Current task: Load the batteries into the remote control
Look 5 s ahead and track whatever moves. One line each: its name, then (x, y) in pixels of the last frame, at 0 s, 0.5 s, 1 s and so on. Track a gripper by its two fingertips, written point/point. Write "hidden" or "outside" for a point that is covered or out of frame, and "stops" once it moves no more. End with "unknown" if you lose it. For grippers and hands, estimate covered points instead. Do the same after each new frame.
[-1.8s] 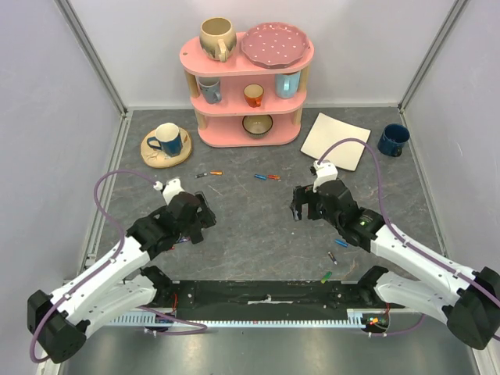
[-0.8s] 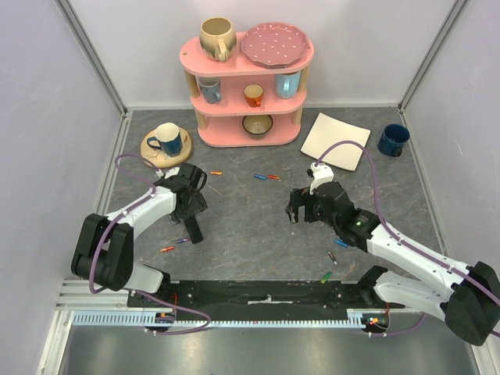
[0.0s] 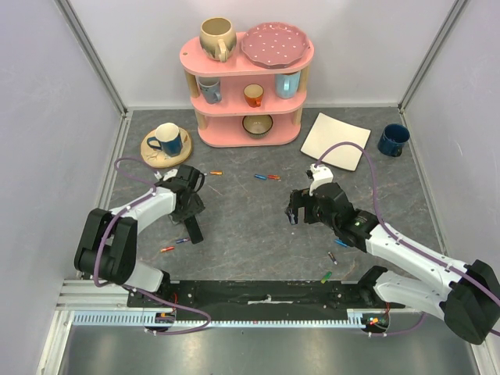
black remote control: (188, 220) (190, 219) (212, 205) (228, 197) (238, 197) (244, 198) (247, 198) (247, 198) (249, 200) (262, 200) (271, 199)
black battery cover: (195, 235) (197, 234) (217, 222) (233, 215) (243, 216) (249, 219) (251, 220) (251, 220) (254, 221) (269, 220) (283, 217)
robot's left gripper: (181, 221)/(197, 212) (184, 218)/(193, 213) (204, 191)/(212, 186) (226, 186)/(231, 185) (236, 183)/(236, 185) (245, 186)/(245, 188) (247, 186)/(247, 188) (247, 186)/(247, 187) (248, 186)/(247, 188) (241, 175)/(248, 175) (245, 191)/(259, 190)
robot's right gripper: (287, 210)/(309, 204) (287, 211)/(310, 206) (283, 207)/(305, 201) (267, 210)/(283, 203) (259, 213)/(265, 206) (255, 216)/(259, 208) (248, 217)/(252, 208) (245, 219)/(248, 212) (246, 220)/(248, 215) (260, 212)/(266, 206) (273, 214)/(281, 208)

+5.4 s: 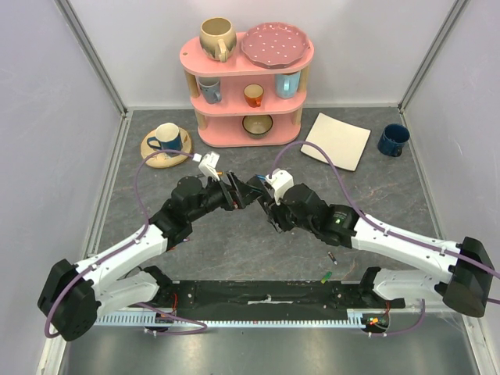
black remote control: (266, 202) (265, 203) (264, 203) (264, 203) (263, 202) (253, 198) (249, 199) stops
robot's left gripper: (249, 192)/(263, 191) (253, 192)/(265, 191) (259, 194)/(269, 194) (263, 192)/(267, 192) (265, 192)/(267, 192) (256, 187)/(258, 187) (248, 190)/(250, 190) stops
robot's right gripper: (268, 217)/(277, 210) (265, 217)/(274, 210) (265, 218)/(273, 211) (265, 218)/(273, 211) (261, 220)/(278, 207) (273, 211)/(296, 200) (267, 211)/(283, 210) (257, 210)/(267, 209) (255, 210)/(264, 210) (254, 208)/(261, 209) (255, 208)/(260, 208)

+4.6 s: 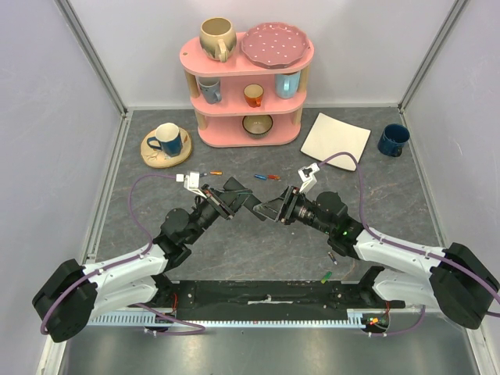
black remote control: (246, 198) (246, 199) (246, 200) (247, 202) (251, 205) (259, 212) (263, 214) (264, 213) (264, 212) (264, 210) (262, 205)
black battery cover: (259, 212) (260, 213) (260, 214) (261, 216) (265, 220) (271, 227) (273, 231) hidden hidden hidden hidden
robot's left gripper: (249, 189)/(250, 189) (248, 189)/(250, 190) (248, 189)/(249, 190) (249, 192)/(250, 193) (252, 196)/(253, 195) (265, 204)/(266, 202) (267, 203)/(268, 202) (268, 203)/(269, 202) (268, 203)/(269, 202) (269, 201)/(269, 200) (267, 196)/(267, 195)
robot's right gripper: (254, 208)/(261, 208) (255, 208)/(260, 208) (254, 209)/(263, 210) (254, 207)/(268, 206) (273, 206)/(294, 195) (273, 223)/(293, 209) (267, 231)/(286, 215) (268, 232)/(284, 219) (270, 231)/(282, 222) (273, 228)/(282, 221) (279, 225)/(287, 218)

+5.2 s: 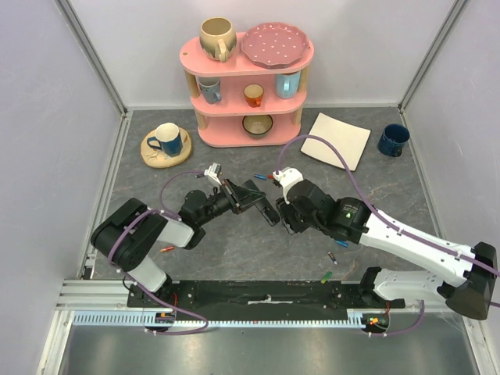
black remote control: (262, 203) (244, 207) (235, 220) (232, 222) (233, 222) (235, 224) (237, 226) stops
black battery: (332, 257) (332, 257) (332, 257) (332, 257) (332, 257) (331, 260) (330, 263) (329, 266) (326, 266) (321, 266) (315, 262)
robot's left gripper: (264, 194)/(264, 193) (244, 195)/(244, 195) (239, 210)/(239, 210) (236, 212)/(236, 213) (237, 212)/(237, 213) (239, 215)/(240, 215) (241, 218)/(242, 218) stops
robot's right gripper: (283, 221)/(292, 214) (299, 216)/(309, 213) (299, 213)/(308, 211) (293, 212)/(312, 207) (313, 211)/(335, 211) (316, 243)/(335, 242) (320, 251)/(337, 250) (316, 259)/(332, 259) (316, 260)/(327, 261) (319, 262)/(323, 262) (317, 260)/(317, 260)

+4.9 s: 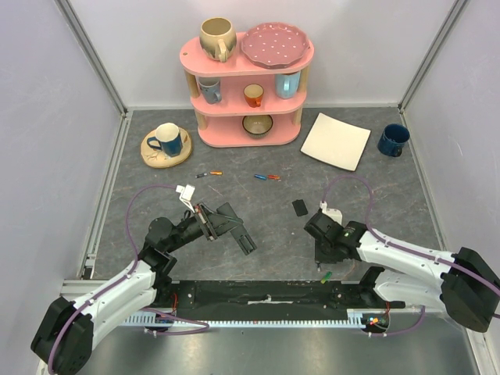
black remote control: (237, 229) (236, 230) (232, 232) (228, 235) (227, 239) (227, 240) (227, 240) (227, 240) (226, 238) stops
black battery: (319, 266) (299, 243) hidden hidden hidden hidden hidden (274, 206) hidden hidden hidden
robot's left gripper: (241, 220)/(241, 220) (241, 220)/(241, 221) (237, 221)/(237, 222) (233, 225)/(233, 226) (232, 229)/(232, 230) (231, 230)/(232, 231) (231, 231)/(232, 232) (231, 231)/(232, 232) (229, 227)/(230, 227) stops
robot's right gripper: (318, 261)/(318, 261) (300, 239)/(300, 239) (284, 220)/(284, 220) (277, 210)/(277, 210) (272, 208)/(272, 208) (270, 207)/(270, 206) (269, 209)/(271, 203) (272, 197)/(276, 191) (259, 196)/(283, 190) (257, 200)/(281, 201) (261, 206)/(282, 208)

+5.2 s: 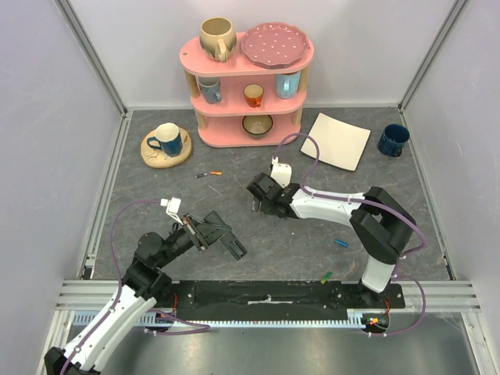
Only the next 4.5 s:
robot's right gripper: (260, 204)/(281, 207) (265, 204)/(284, 208) (268, 204)/(284, 207) (270, 204)/(284, 207) (273, 205)/(284, 207) (276, 207)/(286, 208) (261, 197)/(269, 189) (267, 209)/(271, 199) (268, 215)/(271, 205) (267, 217)/(271, 206)

